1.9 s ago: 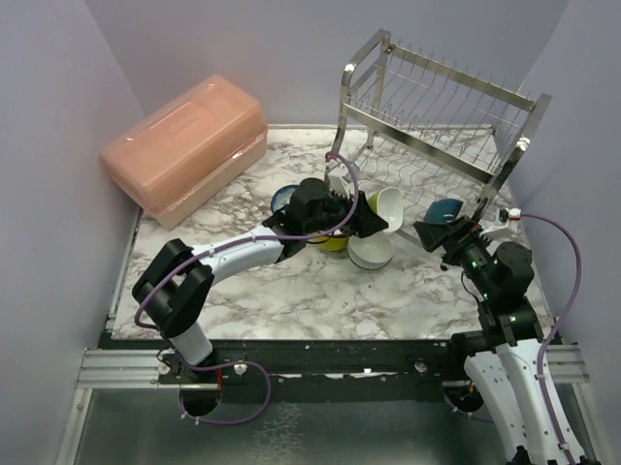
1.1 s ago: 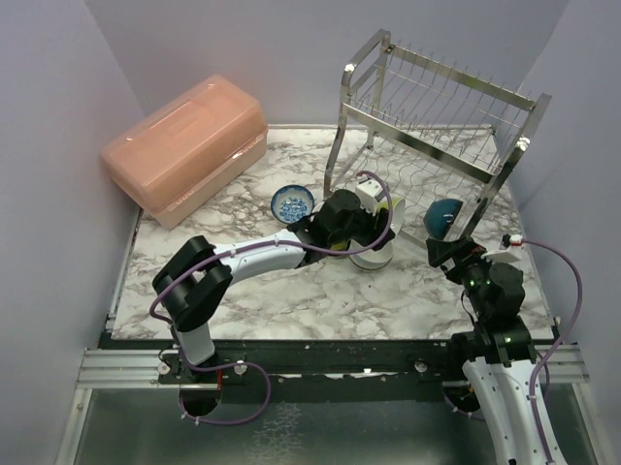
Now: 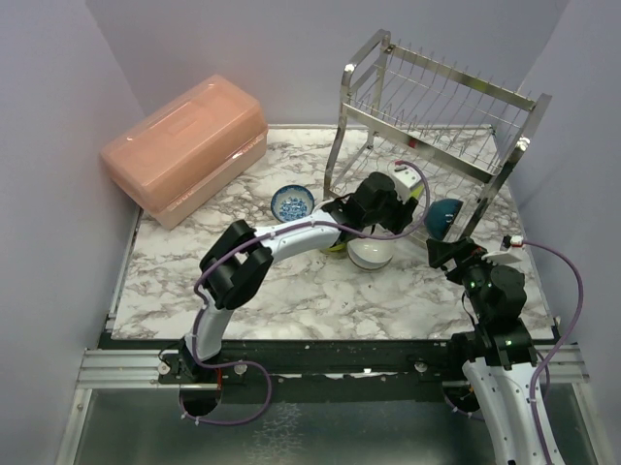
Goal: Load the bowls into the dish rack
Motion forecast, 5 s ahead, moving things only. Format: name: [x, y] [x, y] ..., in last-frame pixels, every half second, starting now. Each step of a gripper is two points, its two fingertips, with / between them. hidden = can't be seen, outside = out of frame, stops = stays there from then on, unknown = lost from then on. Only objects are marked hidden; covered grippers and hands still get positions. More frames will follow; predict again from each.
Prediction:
robot's left gripper: [397, 207]/[411, 219] [400, 210]/[413, 222] [402, 211]/[415, 223] [403, 211]/[415, 223] [394, 201]/[415, 219] [374, 190]/[399, 209] [334, 201]/[365, 220] [370, 194]/[397, 216] [401, 195]/[423, 216] [406, 200]/[422, 215] [407, 201]/[420, 210]
robot's right gripper: [431, 239]/[455, 252] [429, 241]/[453, 251] [428, 241]/[453, 251] [428, 241]/[453, 251] [428, 241]/[453, 251] [429, 240]/[453, 251] [429, 240]/[453, 251] [436, 236]/[460, 248] [454, 234]/[480, 246] stops

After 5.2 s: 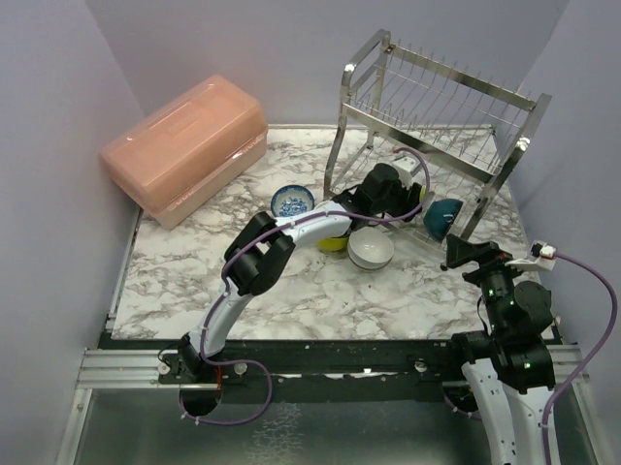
robot's left gripper: [407, 201]/[420, 209] [405, 203]/[419, 211] [404, 211]/[423, 221] [398, 207]/[425, 221] [369, 200]/[399, 215] [329, 214]/[360, 227] [331, 240]/[357, 239] [343, 255]/[361, 252] [351, 256]/[351, 256] [349, 253]/[349, 253] [350, 238]/[350, 238]
robot's right gripper: [453, 233]/[479, 246] [453, 233]/[479, 246] [452, 233]/[478, 246] [452, 233]/[478, 246] [452, 233]/[478, 246] [451, 234]/[477, 246] [449, 234]/[475, 247] [449, 234]/[475, 247] [448, 234]/[475, 247] [445, 235]/[471, 247] [423, 239]/[445, 249]

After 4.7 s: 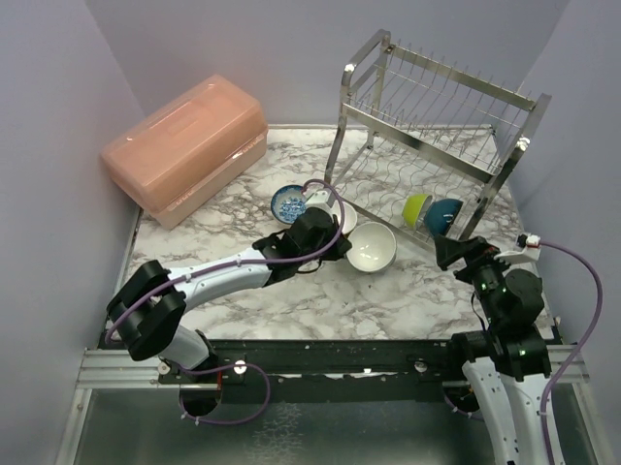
white bowl with pale blue band: [371, 247] [373, 236] [385, 242] [394, 247] [402, 248] [402, 249] [400, 249] [398, 249] stops
robot's left gripper: [351, 245]/[351, 245] [350, 231]/[350, 231] [367, 232]/[367, 232] [372, 238]/[372, 238] [378, 230]/[388, 233] [363, 230]/[394, 241] [365, 244]/[386, 251] [379, 259]/[394, 264] stops
robot's right gripper: [438, 235]/[463, 246] [413, 242]/[433, 249] [405, 244]/[421, 250] [407, 245]/[415, 248] [415, 252]/[416, 252] [416, 251]/[416, 251] [413, 248]/[413, 248] [410, 247]/[411, 247] [409, 247]/[409, 247] [408, 247]/[408, 247] [402, 242]/[416, 243]

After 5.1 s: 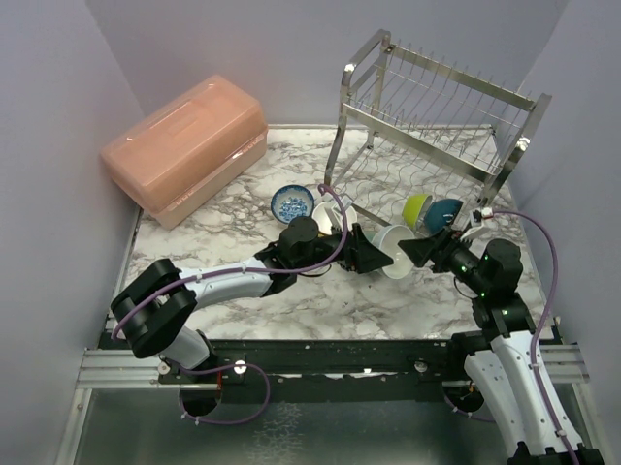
white bowl with pale blue band: [394, 251] [384, 250] [365, 234] [358, 218] [366, 201] [379, 190] [384, 188] [386, 187] [394, 191] stops
robot's left gripper: [381, 256]/[393, 261] [371, 255]/[384, 259] [351, 238]/[368, 243] [345, 222]/[365, 230] [351, 208]/[371, 216] [368, 189]/[388, 200] [372, 186]/[390, 201] [377, 184]/[394, 200] [380, 187]/[396, 203] [380, 188]/[395, 205] [383, 191]/[397, 208]
robot's right gripper: [401, 241]/[417, 243] [400, 239]/[419, 241] [403, 238]/[424, 241] [405, 241]/[428, 245] [407, 243]/[431, 247] stops

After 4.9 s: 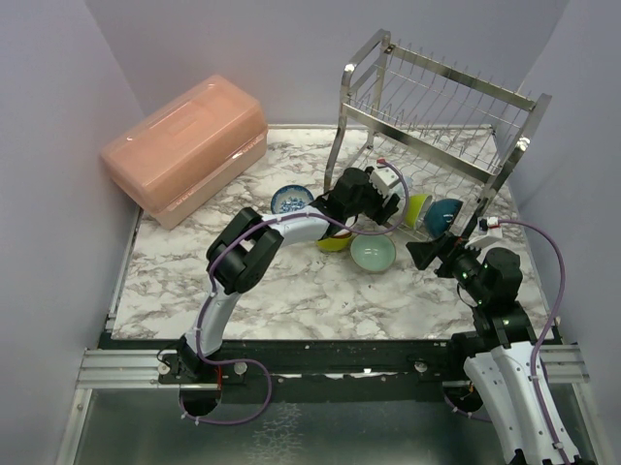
robot's left gripper: [382, 191]/[397, 208] [382, 191]/[397, 208] [373, 174]/[395, 197] [352, 180]/[377, 203] [308, 208]/[337, 227] [291, 242]/[320, 253] [305, 254]/[332, 257] [317, 250]/[341, 254] [321, 252]/[345, 256] [322, 250]/[346, 254] [328, 246]/[351, 248]
robot's right gripper: [409, 243]/[434, 247] [409, 243]/[434, 247] [410, 243]/[434, 247] [410, 243]/[434, 247] [407, 245]/[431, 252] [399, 246]/[421, 254] [390, 252]/[409, 260] [387, 251]/[398, 256] [386, 250]/[394, 253] [390, 253]/[392, 254] [395, 258]/[395, 258]

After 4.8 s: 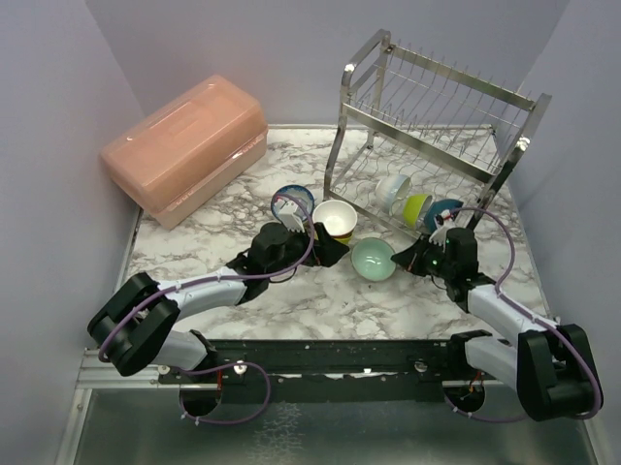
mint green bowl: [374, 259] [374, 256] [375, 249] [375, 243] [375, 239] [376, 236] [377, 237] [369, 245] [350, 242] [334, 234] [335, 220]
robot's left gripper: [326, 245]/[349, 248] [336, 250]/[356, 251] [340, 249]/[357, 249] [339, 247]/[355, 249] [352, 242]/[366, 249] [365, 243]/[375, 249] [367, 243]/[375, 247] [359, 253]/[368, 257] [339, 250]/[350, 253] [322, 241]/[336, 245] [325, 225]/[342, 230]
robot's right gripper: [394, 257]/[394, 257] [396, 254]/[396, 254] [395, 247]/[395, 247] [397, 237]/[397, 237] [397, 230]/[397, 230] [398, 229]/[398, 229] [398, 229]/[398, 229] [393, 229]/[407, 227] [392, 234]/[410, 234] [390, 246]/[409, 249] [403, 245]/[426, 255]

